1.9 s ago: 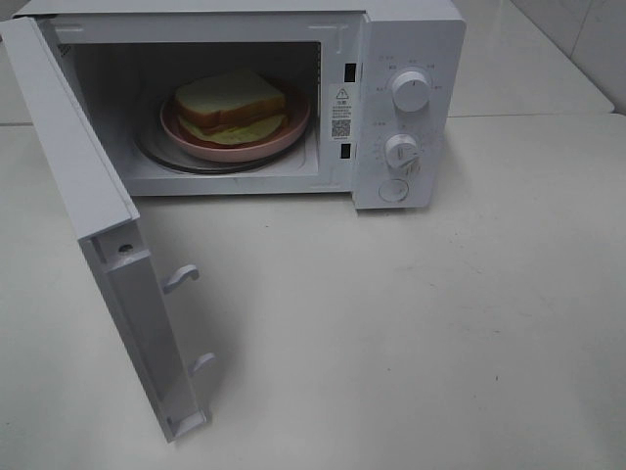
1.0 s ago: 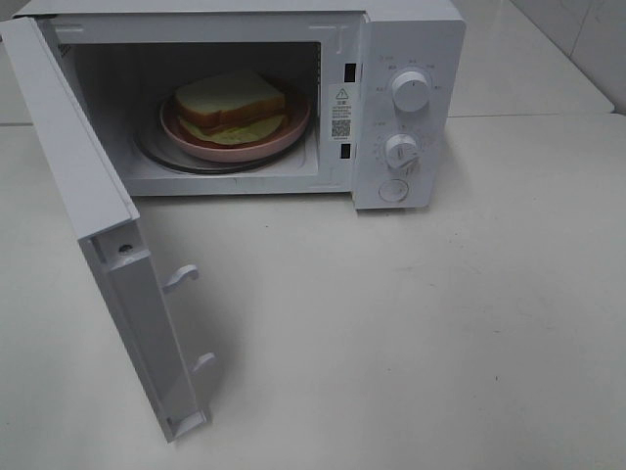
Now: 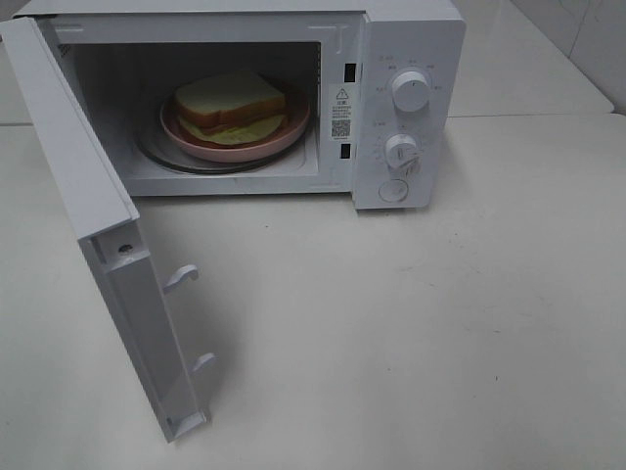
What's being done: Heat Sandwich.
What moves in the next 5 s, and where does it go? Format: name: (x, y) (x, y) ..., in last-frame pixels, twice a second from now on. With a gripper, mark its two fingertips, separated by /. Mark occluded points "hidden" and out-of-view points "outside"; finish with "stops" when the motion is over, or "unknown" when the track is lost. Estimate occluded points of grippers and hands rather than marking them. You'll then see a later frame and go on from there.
microwave door: (100, 221) (100, 221) (100, 221) (100, 221) (100, 221) (100, 221) (100, 221) (100, 221) (100, 221) (132, 199) (185, 143)
left gripper: outside outside outside outside outside outside outside outside outside (79, 160)/(83, 166) (154, 134)/(158, 140)

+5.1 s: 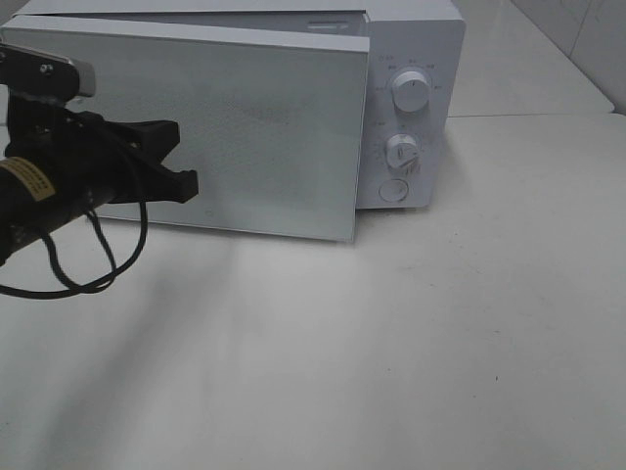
microwave door: (197, 130) (198, 126) (199, 122) stops
left gripper: (173, 127)/(177, 133) (251, 101)/(255, 106) (293, 98)/(297, 103) (335, 96)/(339, 101) (339, 109)/(344, 114) (316, 158)/(322, 162) (263, 256)/(270, 257) (203, 289)/(210, 290) (109, 234)/(116, 234) (29, 229)/(33, 227) outside

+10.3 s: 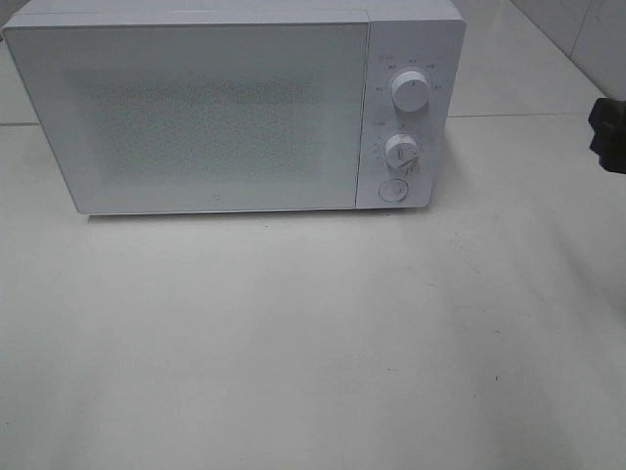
right gripper: (596, 106)/(624, 110) (528, 128)/(577, 132) (461, 144)/(524, 145) (412, 146)/(480, 146) (386, 145)/(456, 145) (360, 145)/(432, 145) (372, 148)/(425, 148) (386, 151)/(417, 151) (386, 148)/(417, 155) (392, 139)/(412, 164) (403, 136)/(401, 166)

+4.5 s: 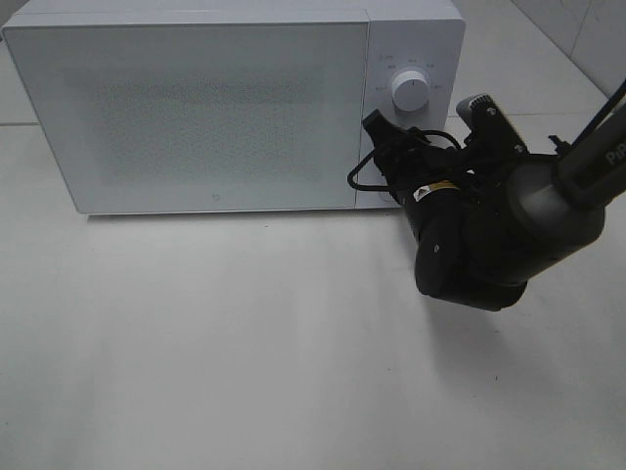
right gripper: (392, 139)/(412, 164) (403, 136)/(401, 166) (409, 137)/(397, 166) (410, 137)/(396, 166) (407, 132)/(394, 172) (405, 123)/(400, 180) (404, 113)/(412, 186) (406, 166)/(435, 206) (447, 231)/(487, 245) outside outside

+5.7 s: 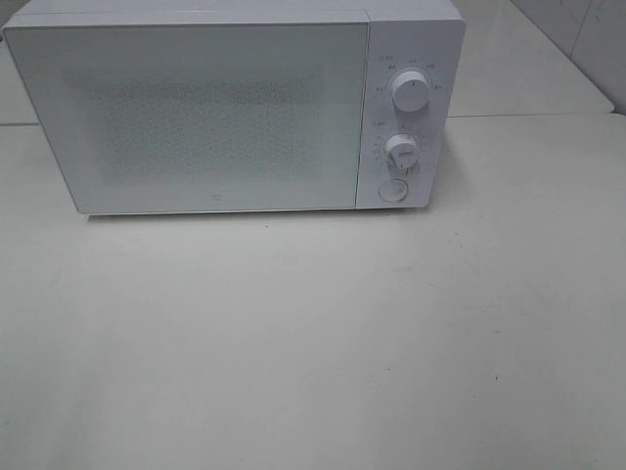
right gripper: outside outside outside outside outside outside outside (502, 97)/(509, 90) (429, 136)/(436, 131) (398, 177)/(404, 175) (389, 194)/(396, 193)

